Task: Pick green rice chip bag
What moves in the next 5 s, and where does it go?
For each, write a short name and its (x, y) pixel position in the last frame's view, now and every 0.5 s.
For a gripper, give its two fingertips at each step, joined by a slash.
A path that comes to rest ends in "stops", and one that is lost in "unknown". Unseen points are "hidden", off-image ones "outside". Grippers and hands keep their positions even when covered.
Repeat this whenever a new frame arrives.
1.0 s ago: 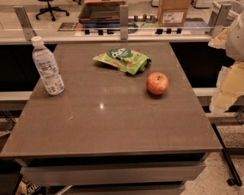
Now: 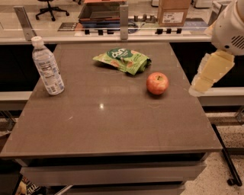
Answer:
robot gripper: (194, 94)/(196, 80) (171, 82)/(176, 68) (156, 76)/(161, 63) (151, 73)/(157, 60) (147, 70)/(153, 56) (134, 68)/(140, 55) (125, 69)/(132, 56) (124, 72)/(131, 58) (124, 75)/(130, 60) (123, 74)/(130, 61) (123, 74)/(128, 62)

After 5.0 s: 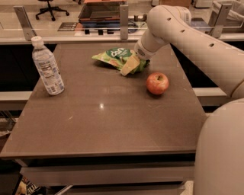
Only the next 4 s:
green rice chip bag: (122, 61) (120, 60) (120, 59) (120, 59) (120, 59) (121, 58) (122, 55) (122, 50) (123, 43)
robot gripper: (123, 74)/(128, 62) (123, 73)/(127, 65) (124, 72)/(126, 66) (124, 72)/(126, 66) (124, 72)/(126, 66) (125, 70)/(127, 64) (128, 64)/(129, 59) (128, 59)/(130, 54) (129, 53)/(130, 48)

